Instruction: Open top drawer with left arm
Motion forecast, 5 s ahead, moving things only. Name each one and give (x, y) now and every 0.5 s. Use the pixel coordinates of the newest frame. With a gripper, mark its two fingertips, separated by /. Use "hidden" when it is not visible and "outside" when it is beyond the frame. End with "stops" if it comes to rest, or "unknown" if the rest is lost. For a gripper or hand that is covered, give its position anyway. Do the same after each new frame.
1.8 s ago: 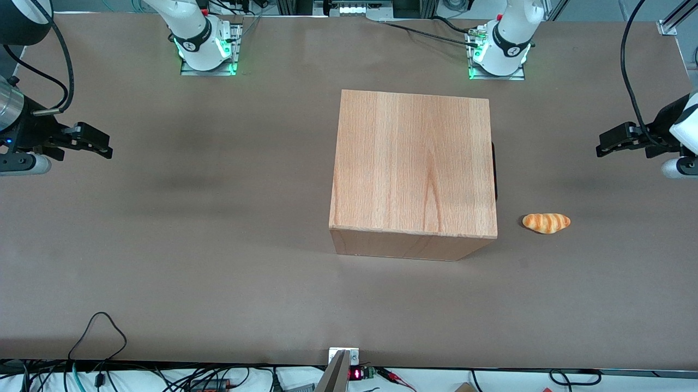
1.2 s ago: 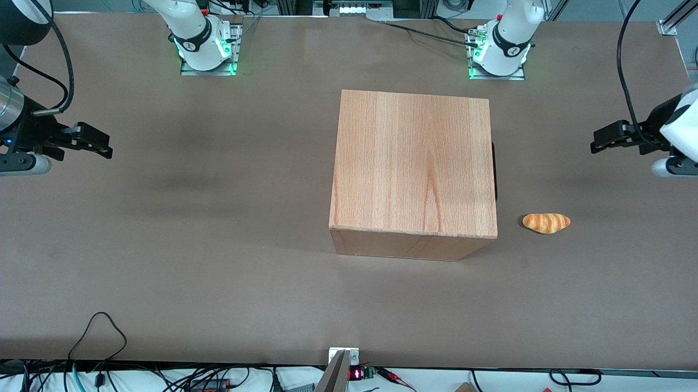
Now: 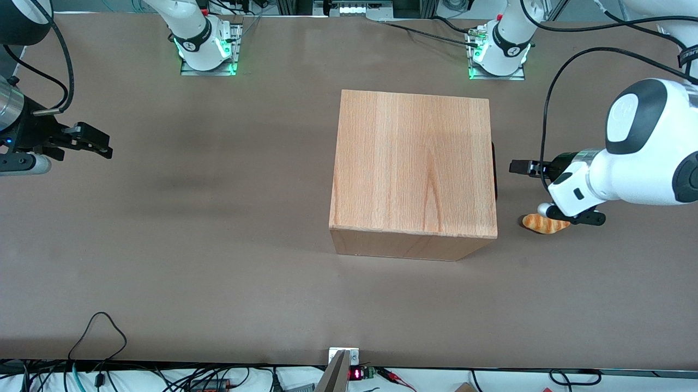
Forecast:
wooden drawer with black handle: (426, 175) (426, 175) (426, 175) (426, 175) (427, 175) (432, 175) (437, 175) (450, 176) (464, 177) (481, 179) (500, 180)
gripper: (512, 168)/(546, 173) (498, 171)/(529, 176) (491, 174)/(520, 178) (490, 177)/(519, 181) (490, 181)/(518, 185) (489, 181)/(518, 186) (499, 186)/(527, 190) (505, 187)/(533, 190) (524, 190)/(552, 191) (551, 193)/(578, 192) (562, 195)/(590, 194)

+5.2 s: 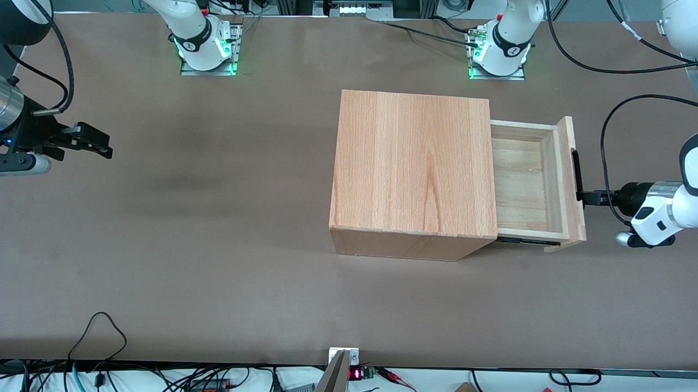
wooden drawer with black handle: (509, 181) (514, 181) (520, 181) (525, 182) (527, 182) (530, 183) stops
gripper: (570, 196)/(597, 195) (575, 197)/(603, 198) (578, 197)/(606, 199) (584, 197)/(612, 199) (586, 198)/(614, 201) (588, 199)/(616, 201) stops

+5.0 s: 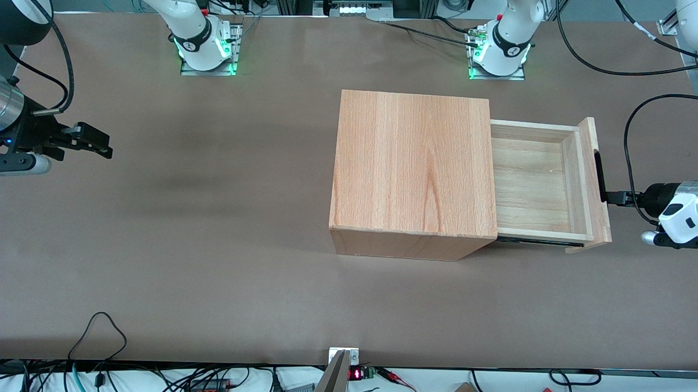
gripper: (592, 197)/(620, 200) (591, 197)/(618, 199) (590, 199)/(617, 202) (590, 197)/(616, 200) (596, 196)/(623, 199) (609, 186)/(637, 190) (621, 165)/(651, 172) (589, 150)/(627, 156) (573, 135)/(613, 139) (588, 156)/(631, 158) (596, 142)/(640, 144)

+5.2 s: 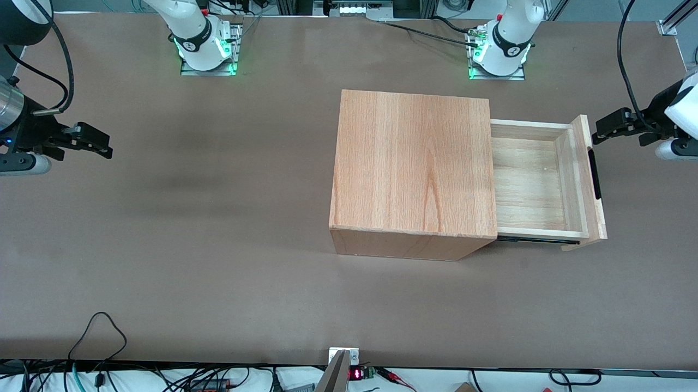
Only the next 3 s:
gripper: (595, 141)/(638, 142) (594, 142)/(637, 143) (585, 146)/(627, 148) (578, 135)/(620, 137) stops

